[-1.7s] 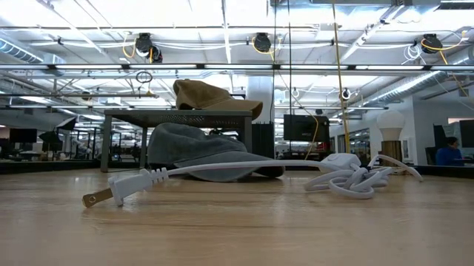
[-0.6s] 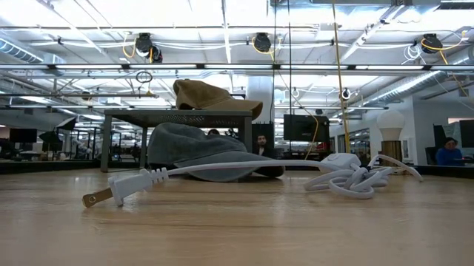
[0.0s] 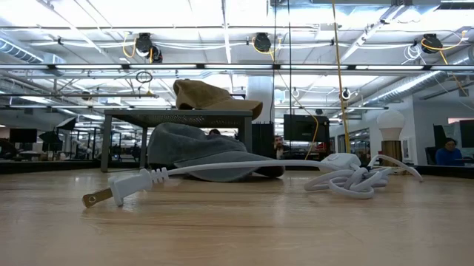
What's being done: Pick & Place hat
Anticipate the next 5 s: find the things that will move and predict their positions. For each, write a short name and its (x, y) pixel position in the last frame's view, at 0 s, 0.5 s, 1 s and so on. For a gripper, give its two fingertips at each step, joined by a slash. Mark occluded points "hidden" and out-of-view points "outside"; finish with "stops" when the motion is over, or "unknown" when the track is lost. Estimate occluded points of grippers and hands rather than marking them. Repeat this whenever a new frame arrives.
tan baseball cap: hidden hidden hidden hidden hidden (218, 27) (221, 27) (220, 35) (216, 61) (216, 74) (216, 85)
robot's left gripper: outside outside outside outside outside outside outside outside (222, 26)/(222, 25) (220, 39)/(220, 38) (210, 69)/(212, 64)

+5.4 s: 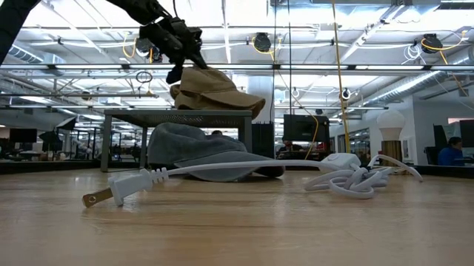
robot's left gripper: (201, 79)/(207, 67) (184, 62)/(194, 44) (145, 43)/(162, 27) (125, 36)/(149, 23) (118, 13)/(150, 0) outside outside outside outside outside outside

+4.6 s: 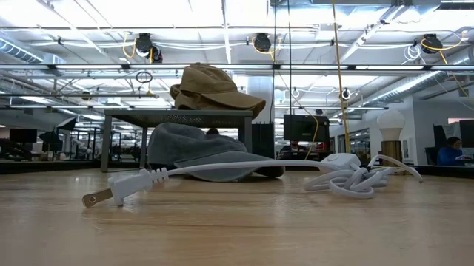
gray baseball cap: hidden hidden (36, 97) (119, 31) (185, 21) (202, 9) (212, 2) hidden hidden hidden hidden

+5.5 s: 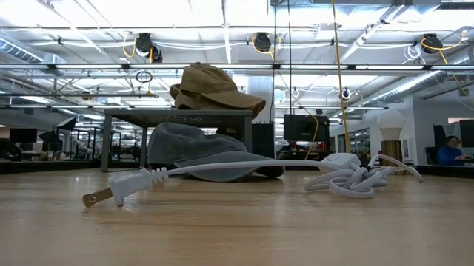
gray baseball cap: hidden hidden hidden hidden hidden (164, 6) (200, 17) (207, 24) (182, 29) (168, 54) (158, 70)
robot's left gripper: outside outside outside outside outside outside outside outside outside (148, 11)/(148, 11) (154, 46)/(154, 46)

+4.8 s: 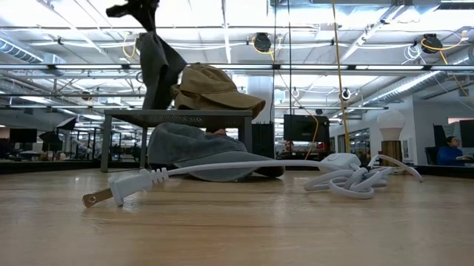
gray baseball cap: (159, 69) (156, 72) (132, 69) (153, 78) (156, 84) (154, 87) (153, 90) (153, 92) stops
robot's left gripper: (154, 34)/(154, 34) (151, 42)/(151, 42) (140, 30)/(140, 30) (164, 50)/(164, 50) (172, 52)/(172, 52) (180, 69)/(180, 69) (186, 75)/(188, 74) (181, 71)/(192, 69) (183, 47)/(197, 40) (194, 16)/(206, 4) (167, 22)/(185, 11)

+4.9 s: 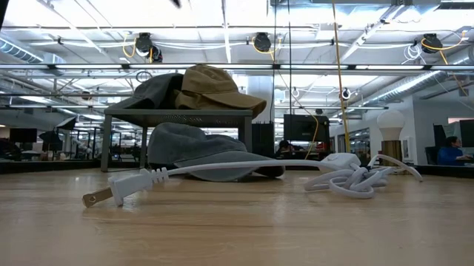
gray baseball cap: (206, 153) (206, 153) (210, 153) (214, 154) (219, 154) (208, 124) (195, 74) (197, 25) hidden hidden hidden
robot's left gripper: (178, 9)/outside (151, 80)/(175, 76) (151, 117)/(173, 122) (169, 137)/(188, 136) (184, 135)/(185, 134) (196, 104)/(196, 104) (201, 11)/(201, 11) outside outside outside outside

